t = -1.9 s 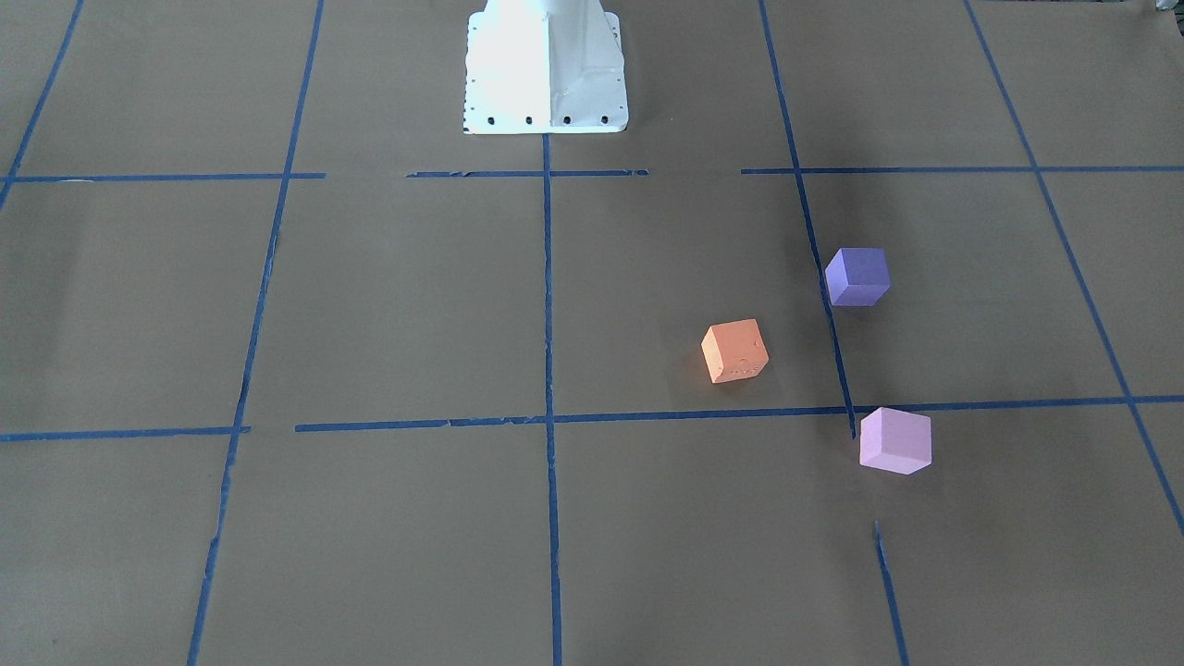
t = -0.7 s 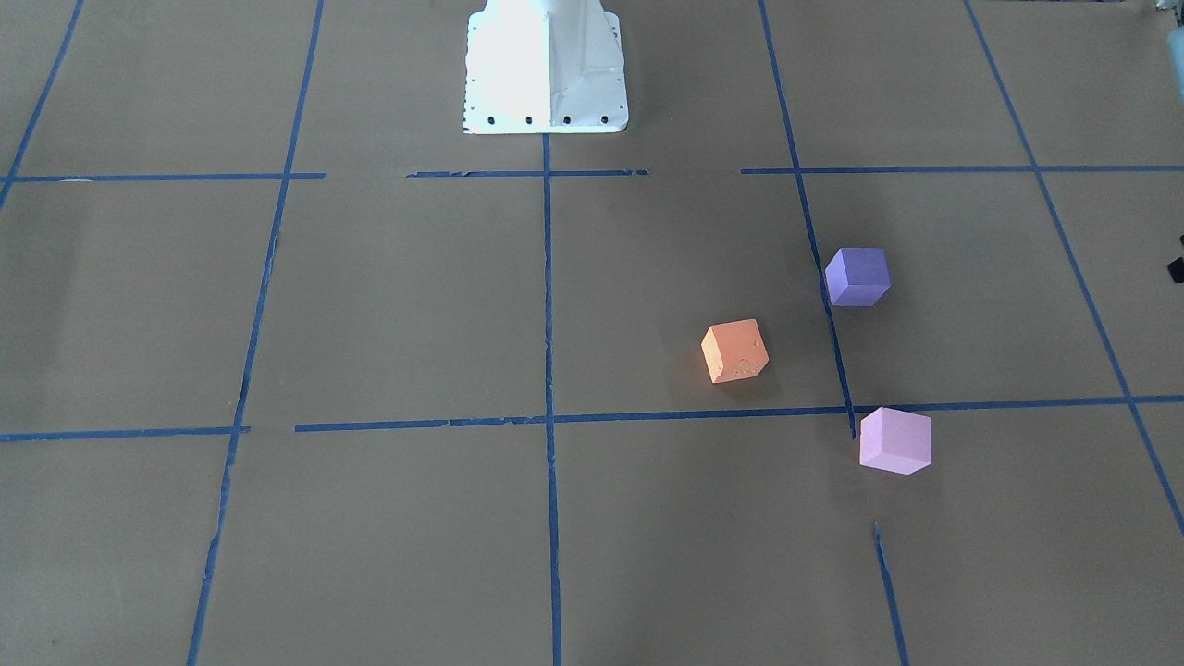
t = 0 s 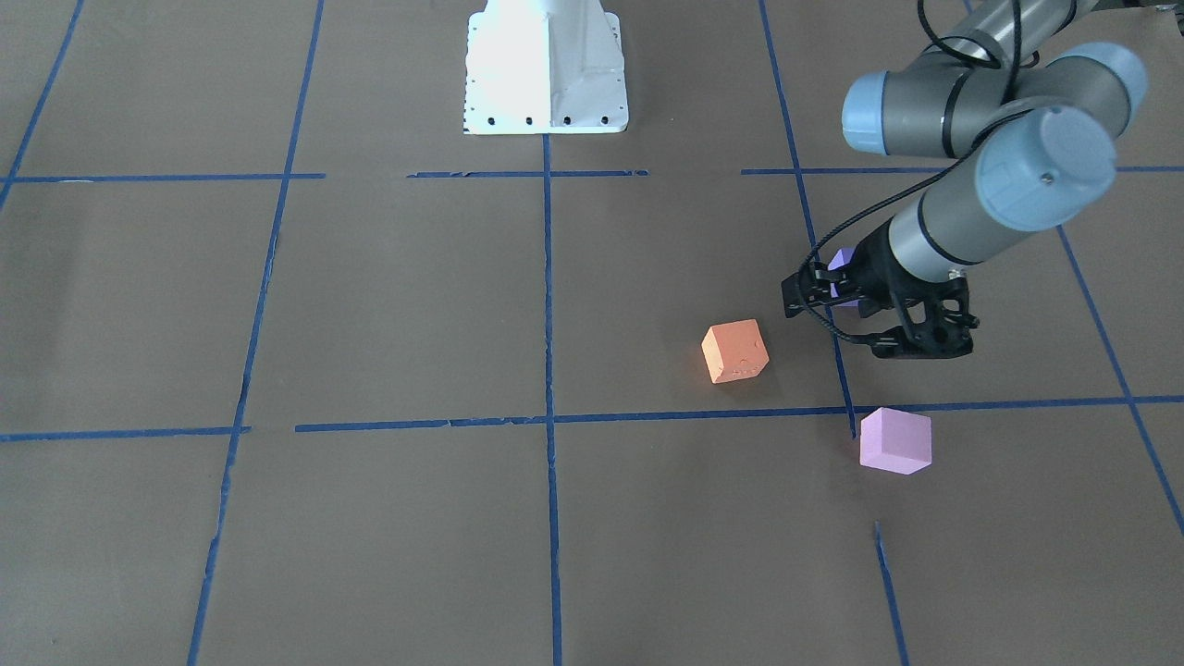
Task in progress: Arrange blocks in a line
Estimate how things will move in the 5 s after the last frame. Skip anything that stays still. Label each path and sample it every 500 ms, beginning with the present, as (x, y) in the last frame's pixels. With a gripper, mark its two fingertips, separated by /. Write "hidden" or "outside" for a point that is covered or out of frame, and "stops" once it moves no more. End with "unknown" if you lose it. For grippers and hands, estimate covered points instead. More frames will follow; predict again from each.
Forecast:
orange block: (734, 352) (734, 352) (734, 352) (734, 352) (734, 352) (733, 354) (750, 336) (823, 313) (879, 311) (884, 327) (889, 343)
robot's left gripper: (857, 313)/(788, 312) (800, 330)/(735, 338) (780, 332)/(718, 344) (767, 335)/(707, 348) (763, 344)/(703, 357) (749, 351)/(705, 360) (762, 347)/(723, 354) (837, 298)/(790, 301) (945, 303)/(898, 301) (951, 333)/(910, 334) (913, 349)/(875, 351)

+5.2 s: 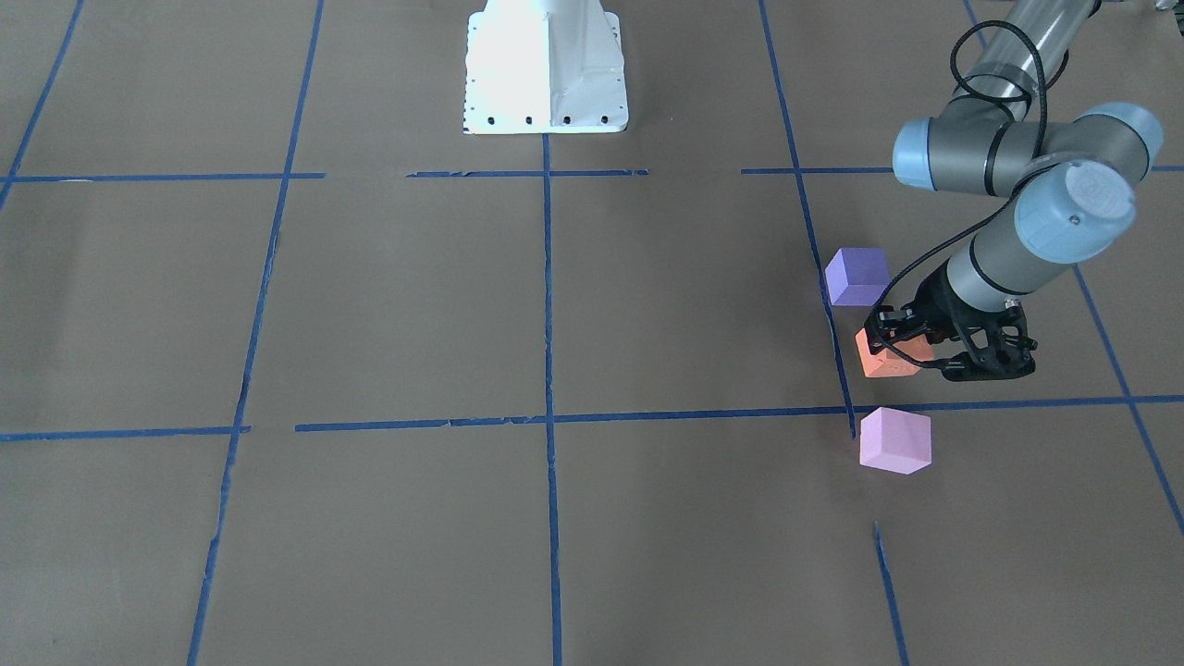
robot's left gripper: (907, 349)/(869, 350) (905, 361)/(868, 361) (903, 364)/(867, 364) (897, 363)/(860, 364) (910, 359)/(850, 360) (946, 350)/(882, 351) (1117, 310)/(1035, 307) outside outside outside outside

